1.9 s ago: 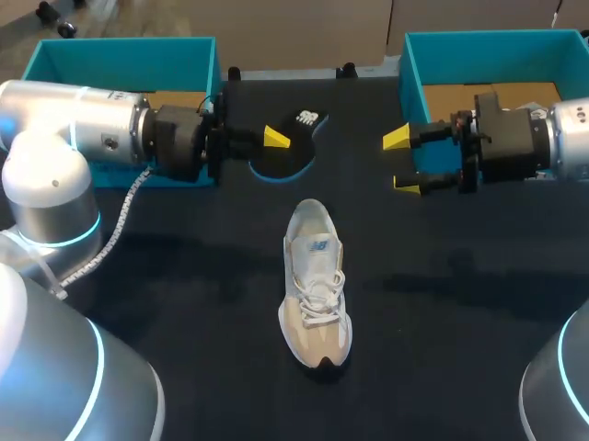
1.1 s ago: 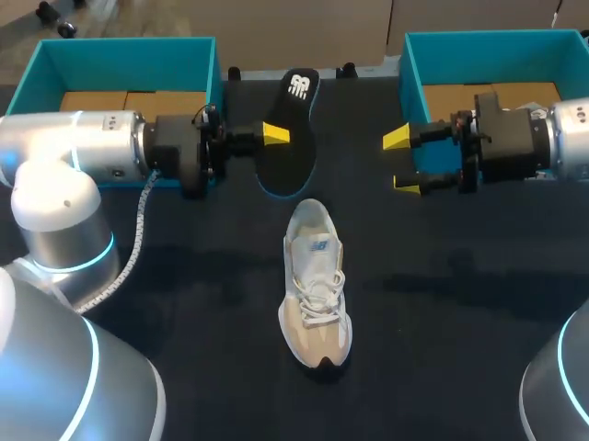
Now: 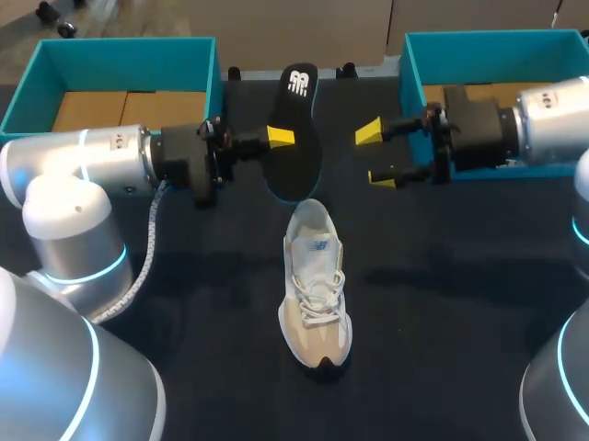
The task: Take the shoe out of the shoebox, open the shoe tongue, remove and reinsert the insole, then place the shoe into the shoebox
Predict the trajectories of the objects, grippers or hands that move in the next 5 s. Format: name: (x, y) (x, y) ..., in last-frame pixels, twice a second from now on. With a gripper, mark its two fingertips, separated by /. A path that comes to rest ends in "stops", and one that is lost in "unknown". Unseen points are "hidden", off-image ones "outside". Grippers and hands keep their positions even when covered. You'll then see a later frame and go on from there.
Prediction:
black insole with white logo: (294, 137) (293, 137) (293, 137) (293, 137) (292, 137) (292, 138) (292, 140) (293, 140) (295, 140) (308, 134) (318, 127)
robot's left gripper: (293, 139)/(294, 141) (293, 139)/(293, 141) (293, 139)/(293, 141) (293, 139)/(293, 141) (293, 139)/(293, 141) (293, 139)/(293, 141) (293, 140)/(293, 142) (294, 139)/(294, 141) (293, 132)/(294, 147) (277, 121)/(277, 159) (271, 125)/(264, 168)
robot's right gripper: (357, 142)/(369, 176) (333, 131)/(348, 166) (308, 136)/(325, 170) (297, 147)/(306, 166) (293, 149)/(301, 167) (291, 153)/(299, 170) (293, 160)/(295, 164) (294, 160)/(295, 161) (294, 161)/(295, 162) (309, 154)/(310, 156) (321, 148)/(322, 149)

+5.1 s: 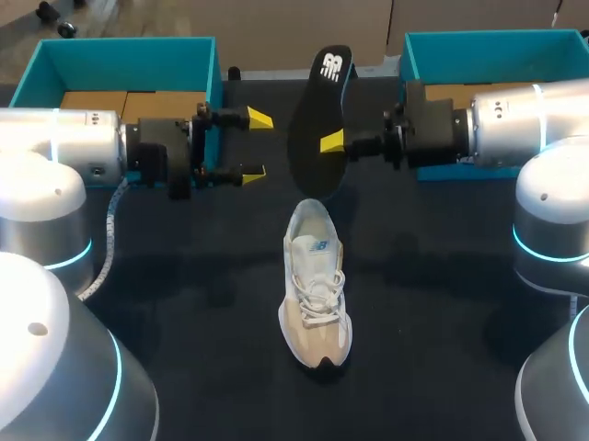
black insole with white logo: (320, 125) (322, 120) (323, 110) (323, 106) (326, 108) (326, 118) (327, 130) (328, 137) (328, 137) (327, 138) (325, 146)
robot's left gripper: (271, 125)/(264, 168) (271, 126)/(265, 169) (261, 139)/(251, 190) (263, 142)/(249, 194) (260, 173)/(244, 222) (262, 195)/(249, 241) (267, 210)/(258, 255) (276, 209)/(267, 253) (277, 214)/(269, 257) (283, 213)/(276, 255) (278, 209)/(271, 251)
robot's right gripper: (321, 148)/(322, 149) (322, 148)/(322, 149) (323, 143)/(323, 143) (321, 143)/(322, 143) (326, 156)/(326, 155) (327, 160)/(327, 159) (327, 170)/(327, 170) (329, 177)/(329, 177) (329, 177)/(329, 177) (329, 177)/(329, 176) (325, 184)/(325, 183)

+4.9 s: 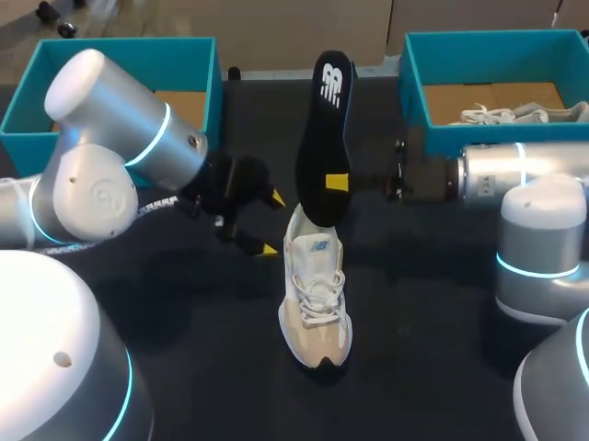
black insole with white logo: (326, 142) (322, 159) (318, 166) (313, 173) (311, 181) (311, 192) (313, 204) (313, 210) stops
robot's right gripper: (327, 181)/(327, 180) (323, 195)/(323, 194) (320, 199)/(320, 199) (314, 203)/(314, 202) (312, 210)/(312, 210) (313, 221)/(313, 221) (316, 231)/(316, 231) (316, 240)/(316, 239) (316, 242)/(316, 242) (315, 241)/(316, 240) (313, 237)/(315, 235)

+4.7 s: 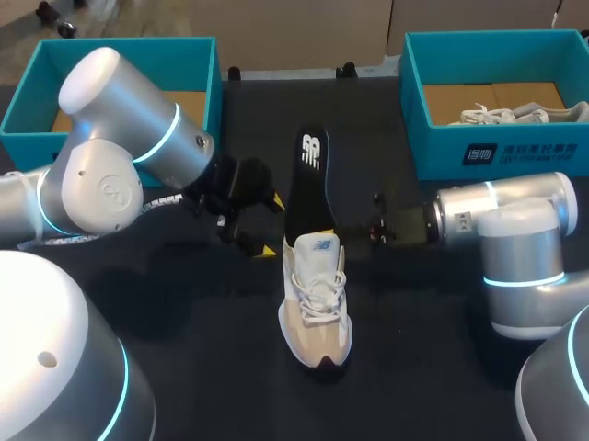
black insole with white logo: (311, 211) (310, 211) (310, 211) (310, 211) (310, 214) (311, 218) (311, 222) (311, 226) (311, 229) (311, 232) (312, 242)
robot's right gripper: (314, 240)/(316, 238) (313, 236)/(316, 233) (314, 226)/(316, 223) (313, 216)/(314, 214) (308, 213)/(309, 212) (306, 218)/(306, 217) (308, 228)/(308, 228) (309, 243)/(310, 243) (307, 239)/(308, 237) (303, 227)/(303, 227) (302, 237)/(302, 236)

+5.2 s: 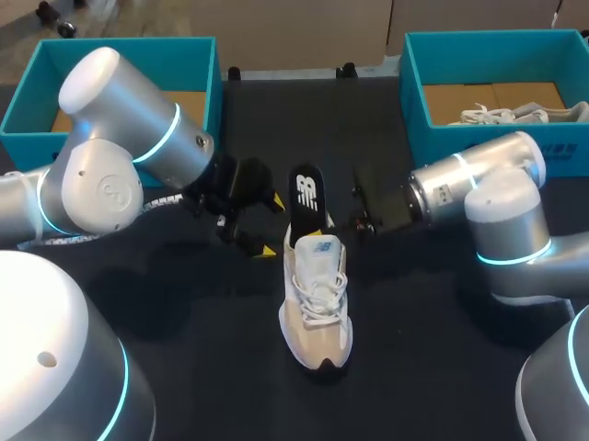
black insole with white logo: (312, 246) (313, 247) (313, 250) (313, 258) (314, 262) (314, 264) (315, 273) (315, 277) (316, 277) (316, 278) (317, 284)
robot's right gripper: (303, 245)/(303, 245) (303, 239)/(303, 237) (305, 232)/(305, 232) (306, 248)/(306, 248) (306, 246)/(308, 244) (309, 234)/(309, 233) (310, 249)/(310, 249) (311, 254)/(311, 254) (312, 241)/(313, 240) (307, 236)/(308, 236) (309, 251)/(309, 251)

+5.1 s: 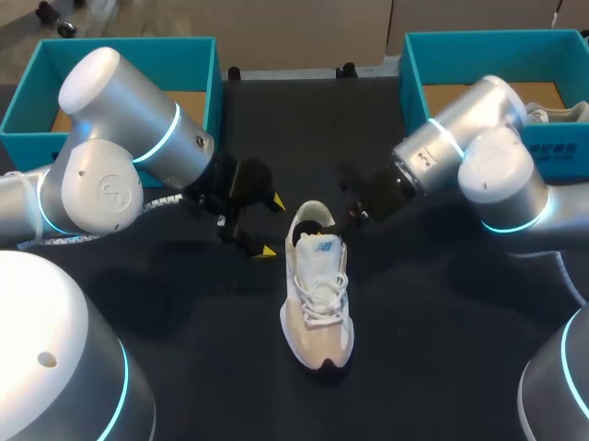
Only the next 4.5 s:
robot's left gripper: (279, 213)/(272, 253) (279, 213)/(272, 253) (279, 213)/(272, 253) (279, 213)/(272, 253) (279, 213)/(272, 253) (279, 213)/(272, 253) (279, 213)/(272, 253) (270, 202)/(260, 243) (247, 187)/(236, 229) (222, 169)/(210, 211)
robot's right gripper: (309, 252)/(310, 252) (309, 244)/(312, 243) (306, 244)/(310, 241) (303, 236)/(308, 233) (299, 222)/(305, 217) (298, 201)/(305, 193) (309, 209)/(317, 206) (332, 214)/(332, 214) (341, 223)/(341, 223) (339, 220)/(339, 220)

